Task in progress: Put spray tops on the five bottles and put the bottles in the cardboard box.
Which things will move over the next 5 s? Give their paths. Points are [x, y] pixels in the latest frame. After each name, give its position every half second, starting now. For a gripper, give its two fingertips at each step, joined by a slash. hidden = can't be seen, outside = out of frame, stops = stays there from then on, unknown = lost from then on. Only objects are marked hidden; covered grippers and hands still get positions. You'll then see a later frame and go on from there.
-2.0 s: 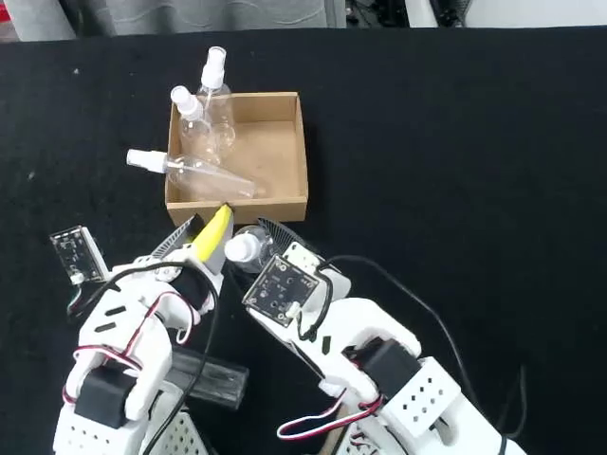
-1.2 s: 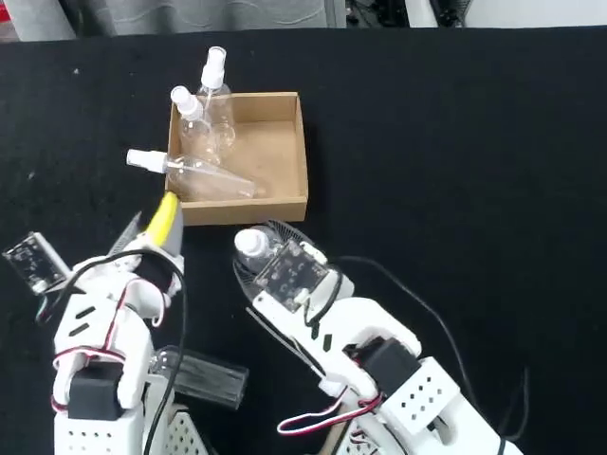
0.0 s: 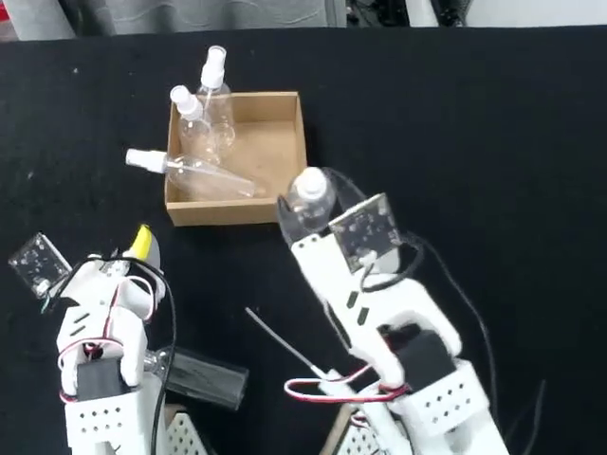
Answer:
clear spray bottle: [311, 198] [289, 152] [269, 128] [262, 117] [257, 105] [260, 103] [268, 105] [271, 104] [270, 100] [277, 100] [277, 100]
left gripper: [144, 225]/[134, 233] [145, 225]/[134, 233] [145, 225]/[135, 233] [145, 225]/[135, 233] [145, 225]/[135, 233] [145, 224]/[133, 233] [143, 220]/[124, 235] [142, 218]/[120, 236] stops
right gripper: [280, 195]/[323, 168] [262, 152]/[306, 127] [244, 128]/[285, 107] [238, 118]/[278, 100] [237, 110]/[275, 96] [240, 105]/[278, 95] [247, 103]/[286, 96] [250, 101]/[289, 96] [249, 99]/[288, 94] [253, 100]/[295, 95] [258, 110]/[303, 102]

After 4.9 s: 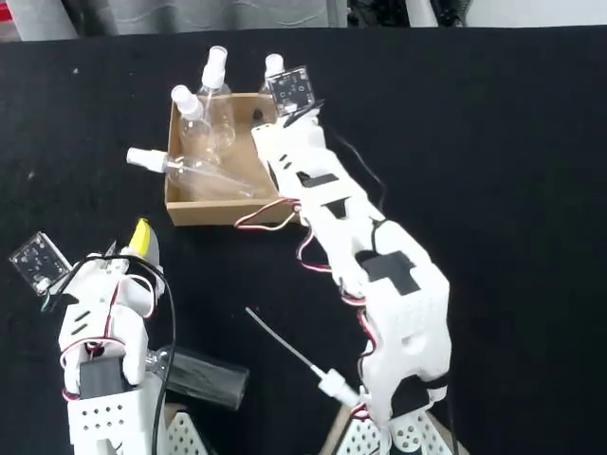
right gripper: [257, 109]/[302, 101] [262, 112]/[307, 104] [267, 123]/[314, 112] [268, 136]/[314, 121] [246, 168]/[290, 142] [202, 200]/[241, 164] [195, 195]/[235, 159] [189, 191]/[228, 155] [186, 189]/[229, 149] [185, 187]/[228, 147] [186, 187]/[216, 155]

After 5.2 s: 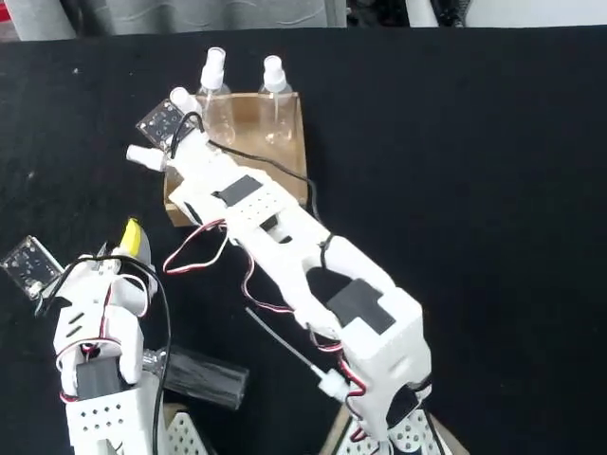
clear spray bottle: [193, 174] [191, 173] [189, 173] [182, 163] [177, 156] [175, 178] [183, 200] [190, 223] [197, 239] [201, 248] [202, 256]
left gripper: [133, 219]/[110, 238] [133, 219]/[110, 238] [133, 219]/[110, 238] [133, 219]/[110, 238] [114, 211]/[92, 233] [108, 203]/[87, 228] [126, 192]/[103, 215] [145, 181]/[119, 201] [161, 180]/[133, 197] [171, 193]/[143, 209] [176, 203]/[148, 220]
right gripper: [187, 188]/[209, 160] [187, 189]/[208, 162] [187, 191]/[208, 164] [180, 185]/[203, 156] [178, 179]/[203, 152] [178, 205]/[205, 171] [179, 224]/[206, 189] [180, 244]/[208, 208] [183, 259]/[210, 222] [187, 267]/[214, 230] [190, 275]/[218, 238]

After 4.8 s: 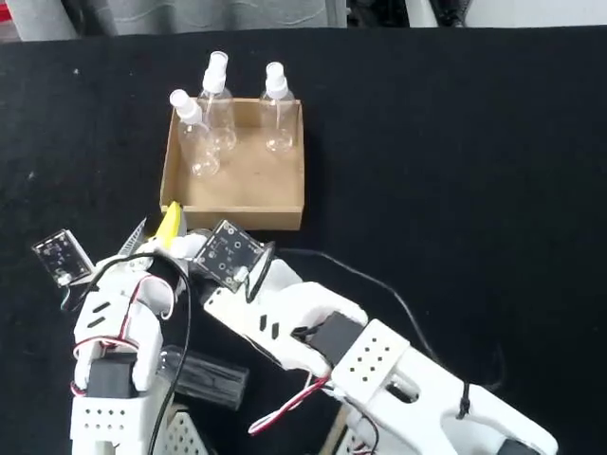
left gripper: [175, 201]/[147, 217] [178, 206]/[149, 223] [176, 208]/[148, 226] [168, 209]/[141, 227] [153, 208]/[128, 228] [131, 207]/[109, 229] [109, 206]/[89, 230] [108, 205]/[88, 230] [107, 205]/[87, 230] [105, 205]/[85, 231] [100, 206]/[80, 233]
right gripper: [190, 272]/[215, 236] [191, 278]/[221, 241] [189, 278]/[220, 240] [183, 276]/[216, 238] [180, 271]/[214, 235] [173, 258]/[210, 226] [167, 245]/[205, 218] [175, 253]/[210, 228] [181, 259]/[213, 236] [181, 258]/[212, 235] [181, 253]/[212, 229]

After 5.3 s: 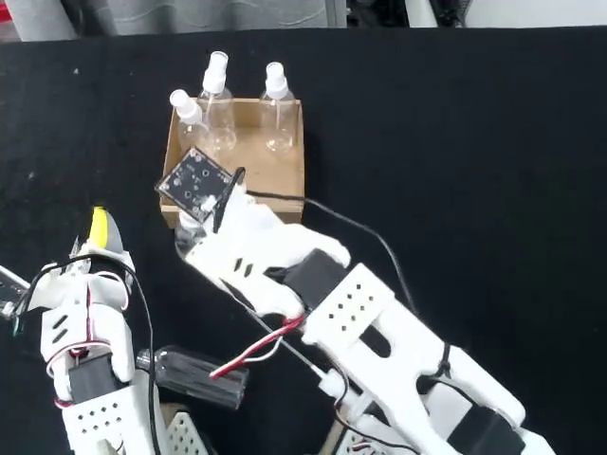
clear spray bottle: [195, 236] [192, 199] [190, 169] [194, 172] [198, 173] hidden hidden [208, 173] stops
left gripper: [98, 207]/[78, 234] [98, 207]/[78, 234] [98, 207]/[78, 234] [98, 207]/[78, 234] [98, 207]/[78, 234] [98, 207]/[78, 234] [98, 207]/[78, 234] [86, 207]/[68, 235] [78, 207]/[60, 236] [59, 212]/[43, 243] [19, 218]/[5, 251]
right gripper: [177, 246]/[209, 221] [173, 208]/[206, 185] [171, 177]/[204, 156] [176, 178]/[209, 157] [181, 179]/[217, 155] [182, 181]/[232, 145] [189, 188]/[244, 150] [197, 194]/[258, 149] [218, 208]/[286, 158] [235, 246]/[305, 189] [202, 320]/[241, 245]

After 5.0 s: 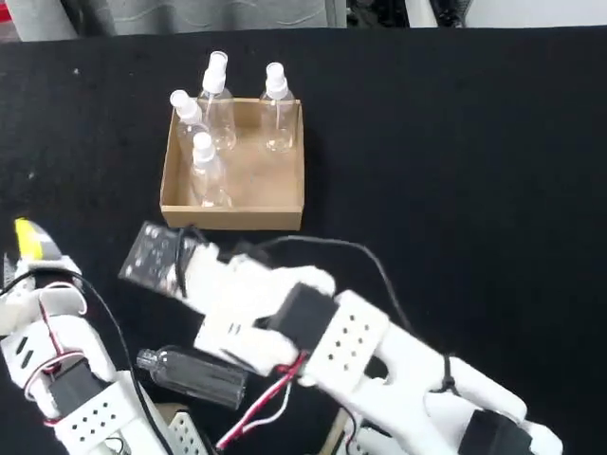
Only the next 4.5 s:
clear bottle without top: [194, 376] [194, 376] [194, 376] [193, 379] [188, 390] [192, 385] [190, 388] [190, 388] [190, 383] [196, 373]
left gripper: [19, 218]/[5, 251] [5, 233]/[1, 268] outside outside outside outside outside outside outside outside
right gripper: [202, 320]/[241, 245] [184, 370]/[219, 289] [178, 391]/[212, 307] [168, 380]/[211, 311] [189, 388]/[214, 324] [201, 371]/[229, 306] [193, 385]/[222, 312] [181, 401]/[202, 331] [184, 399]/[198, 359] [187, 387]/[203, 352]

